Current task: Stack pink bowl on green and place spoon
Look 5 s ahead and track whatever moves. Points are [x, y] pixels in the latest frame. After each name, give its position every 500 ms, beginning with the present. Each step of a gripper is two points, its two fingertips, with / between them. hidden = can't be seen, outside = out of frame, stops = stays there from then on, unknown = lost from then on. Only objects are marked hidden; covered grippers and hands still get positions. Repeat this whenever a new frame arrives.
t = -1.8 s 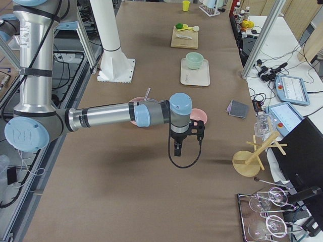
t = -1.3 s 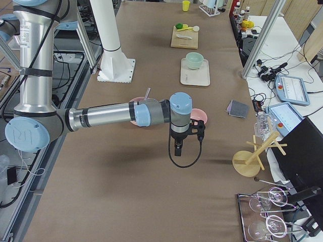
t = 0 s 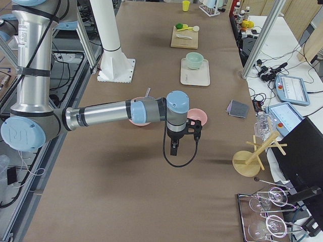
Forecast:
robot's right gripper: [176, 137]/[174, 154] [176, 137]/[174, 154] [176, 137]/[174, 153] [176, 137]/[175, 153] [177, 137]/[175, 153] [179, 135]/[178, 151] [184, 132]/[183, 148] [186, 133]/[185, 149] [199, 121]/[199, 136] [204, 119]/[203, 133] [199, 118]/[199, 132]

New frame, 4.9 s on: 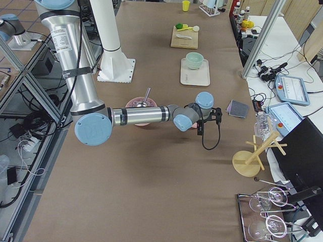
robot's left gripper: outside outside outside outside [193, 3]/[193, 7] [191, 20]/[190, 25] [188, 30]/[187, 35] [189, 34]/[187, 38] [188, 35]/[186, 38] [186, 37]/[185, 40] [185, 37]/[185, 38]
robot's right gripper: [199, 119]/[199, 132] [196, 117]/[196, 130] [194, 121]/[194, 130] [194, 125]/[194, 127] [202, 114]/[202, 114] [209, 98]/[209, 98] [208, 88]/[208, 89] [206, 83]/[206, 83] [204, 81]/[204, 82] [203, 80]/[203, 81] [203, 73]/[203, 74]

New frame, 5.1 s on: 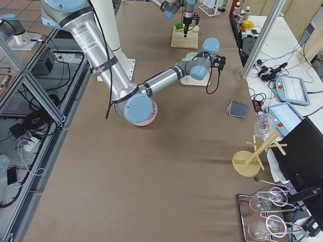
small pink bowl: hidden [203, 56] [201, 55] [199, 54] [196, 53] [195, 54] [195, 54] stops
white spoon: [184, 37] [184, 27] [184, 26] [185, 25] [185, 25] [185, 25] [185, 25] [185, 25] [185, 25] [185, 25] [188, 26]
robot's left gripper: [185, 36]/[185, 37] [188, 29]/[187, 30] [189, 27]/[189, 28] stops
robot's right gripper: [203, 72]/[203, 72] [201, 63]/[201, 64] [200, 56]/[200, 57] [196, 56]/[195, 56] [194, 57]/[193, 57] [193, 58]/[193, 58] [192, 58]/[192, 58] [192, 59]/[192, 59] [192, 59]/[192, 59] [193, 59]/[192, 60] [196, 54]/[193, 64]

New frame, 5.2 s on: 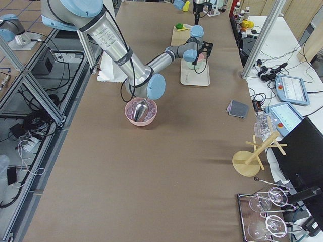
white spoon: [190, 26] [194, 40] hidden hidden hidden [201, 57] stops
robot's left gripper: [195, 29]/[195, 30] [201, 41]/[201, 42] [200, 51]/[200, 51] [200, 51]/[200, 52] [201, 46]/[201, 49] [205, 24]/[205, 28] outside/[201, 3] outside outside outside outside
robot's right gripper: [199, 54]/[196, 64] [203, 64]/[202, 76] [205, 71]/[205, 83] [205, 71]/[204, 83] [209, 72]/[208, 84] [215, 94]/[214, 107] [206, 140]/[208, 154] [193, 154]/[193, 171] [192, 153]/[191, 170] [192, 147]/[191, 164] [192, 144]/[191, 160]

